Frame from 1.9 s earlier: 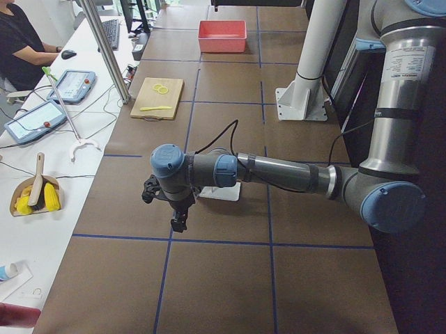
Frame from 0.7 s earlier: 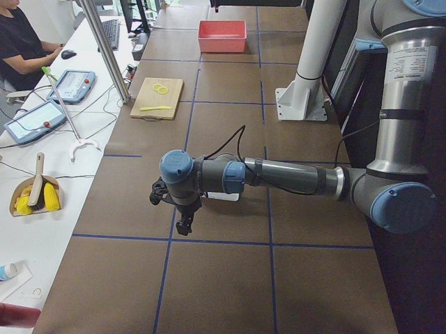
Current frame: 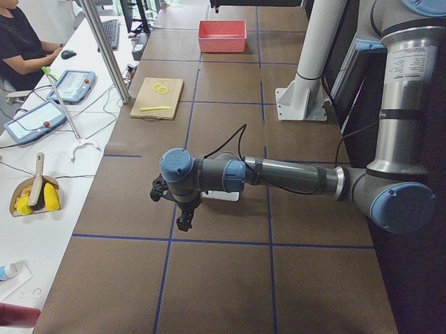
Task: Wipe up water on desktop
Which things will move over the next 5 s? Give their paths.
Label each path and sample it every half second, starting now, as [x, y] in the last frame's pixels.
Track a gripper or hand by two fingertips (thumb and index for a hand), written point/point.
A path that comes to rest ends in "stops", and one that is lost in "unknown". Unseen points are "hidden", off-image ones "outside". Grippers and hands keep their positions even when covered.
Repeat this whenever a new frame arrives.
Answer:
dark grey cloth: hidden hidden hidden [203, 176] [201, 171] [199, 166] [201, 144] [205, 116] [208, 93] [211, 89] [214, 84]
robot's left gripper: [189, 224]/[199, 201] [195, 192]/[202, 172] [199, 184]/[204, 166] [196, 180]/[200, 167] [198, 173]/[198, 171] [196, 154]/[197, 153] [194, 117]/[194, 116] [203, 95]/[203, 95] [209, 86]/[209, 86] [212, 82]/[212, 81] [213, 76]/[213, 75]
robot's right gripper: [219, 16]/[215, 11] [219, 15]/[214, 11] [219, 16]/[215, 11] [220, 16]/[215, 12] [219, 16]/[215, 12] [219, 17]/[215, 13] [217, 28]/[213, 25] [213, 42]/[209, 39] [217, 55]/[212, 50] [227, 65]/[220, 60] [234, 74]/[226, 68]

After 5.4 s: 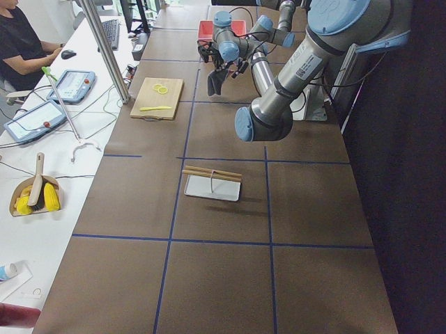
dark grey cloth: [217, 81] [220, 79] [222, 78] [222, 78] [222, 78] [220, 76] [216, 70] hidden hidden [224, 60] [224, 61]
robot's left gripper: [218, 73]/[218, 73] [222, 71]/[222, 71] [224, 70]/[223, 70] [224, 70]/[224, 70] [226, 70]/[223, 64] [223, 70]/[218, 60] [213, 78]/[209, 67] [203, 85]/[199, 74] [193, 97]/[191, 83] [184, 111]/[183, 96] [175, 128]/[177, 113]
robot's right gripper: [233, 78]/[226, 71] [231, 79]/[225, 72] [230, 79]/[224, 74] [226, 78]/[225, 77] [226, 78]/[226, 77] [225, 76]/[225, 75] [220, 65]/[220, 64] [229, 56]/[229, 56] [232, 73]/[232, 73] [228, 87]/[228, 87] [225, 69]/[225, 68]

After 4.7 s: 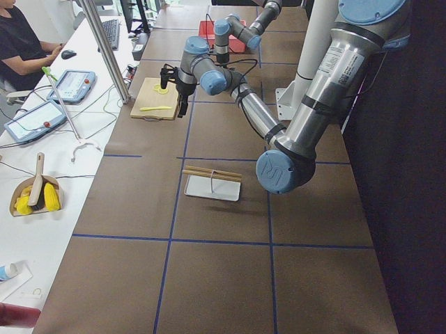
dark grey cloth: [224, 60] [224, 62] [225, 68] [226, 75] [227, 81] [227, 84] [227, 88] [227, 85] [226, 71] [225, 54] [225, 36]
robot's left gripper: [180, 117]/[180, 102] [173, 139]/[176, 123] [177, 156]/[181, 140] [179, 185]/[188, 166] [186, 211]/[195, 190] [192, 221]/[200, 198] [198, 227]/[205, 203] [203, 230]/[209, 206] [203, 229]/[210, 205] [205, 227]/[211, 203] [206, 224]/[211, 199]
robot's right gripper: [226, 82]/[226, 81] [226, 63]/[226, 62] [227, 73]/[227, 73] [228, 91]/[229, 91] [229, 83]/[229, 82] [228, 63]/[228, 63] [229, 81]/[229, 81] [228, 93]/[228, 93] [227, 69]/[227, 69] [224, 34]/[224, 34] [228, 18]/[228, 18]

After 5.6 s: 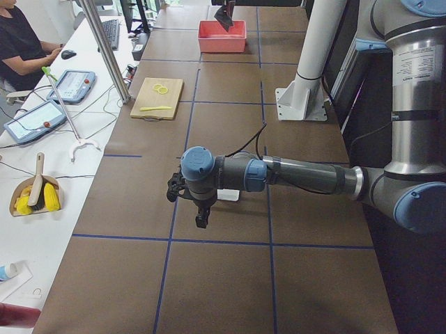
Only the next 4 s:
dark grey cloth: [224, 17] [223, 25] [222, 32] stops
person's hand: [59, 47]/[63, 45] [59, 48]/[63, 46] [59, 49]/[63, 47] [59, 50]/[63, 48] [58, 51]/[62, 49] [58, 52]/[62, 50] [59, 52]/[62, 50] [58, 54]/[61, 51] [54, 60]/[57, 57]
robot's left gripper: [205, 223]/[211, 199] [205, 223]/[211, 199] [205, 225]/[211, 201] [204, 231]/[210, 207] [203, 234]/[209, 210] [203, 234]/[209, 209] [203, 233]/[209, 209] [203, 232]/[209, 208] [202, 229]/[208, 206]
robot's right gripper: [226, 18]/[226, 18] [224, 24]/[224, 22] [224, 24]/[223, 18] [224, 13]/[223, 8] [227, 7]/[225, 1] stops

